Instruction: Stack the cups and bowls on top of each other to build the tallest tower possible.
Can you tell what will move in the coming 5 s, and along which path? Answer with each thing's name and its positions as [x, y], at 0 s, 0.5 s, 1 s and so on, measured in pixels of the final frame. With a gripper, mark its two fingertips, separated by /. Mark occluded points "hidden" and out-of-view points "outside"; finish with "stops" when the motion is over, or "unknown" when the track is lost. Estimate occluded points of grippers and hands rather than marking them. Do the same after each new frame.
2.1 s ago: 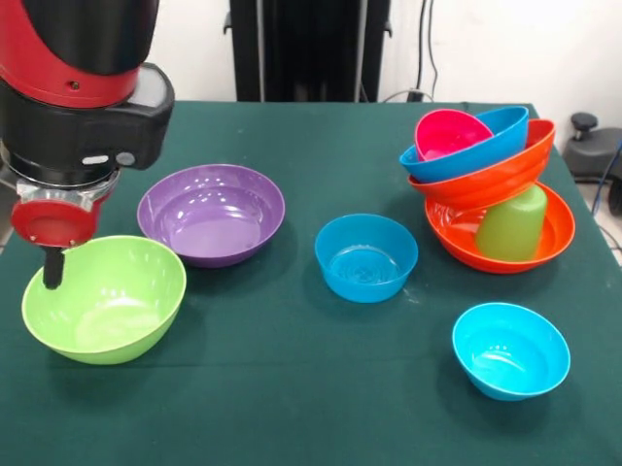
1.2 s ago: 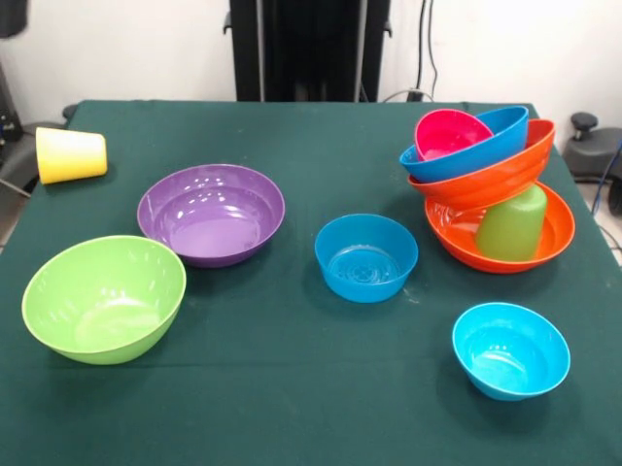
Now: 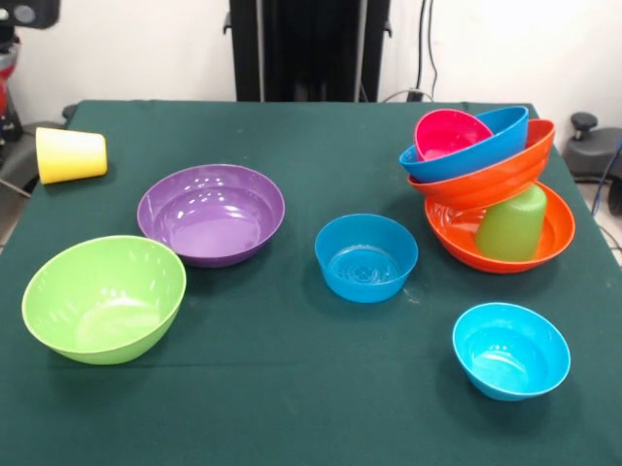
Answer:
gripper: outside [10, 235]/[5, 205] [23, 258]/[18, 227] [60, 292]/[52, 260] [119, 318]/[106, 285] [151, 339]/[136, 303] [192, 376]/[175, 337] [227, 389]/[210, 348] [221, 385]/[204, 344] [197, 346]/[184, 307] [170, 323]/[161, 286]

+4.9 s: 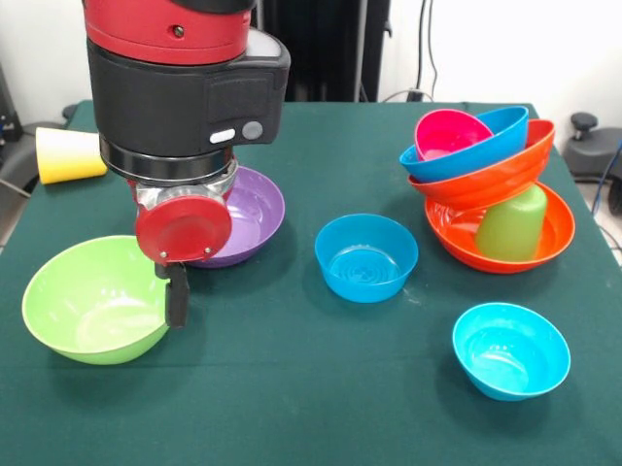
gripper: [173, 324]/[164, 287] [161, 328]/[153, 291] [136, 346]/[129, 309] [111, 356]/[104, 320] [81, 360]/[77, 324] [17, 361]/[17, 326] [23, 363]/[22, 329] [49, 368]/[46, 334] [67, 374]/[63, 340] [94, 382]/[88, 349] [100, 384]/[93, 351]

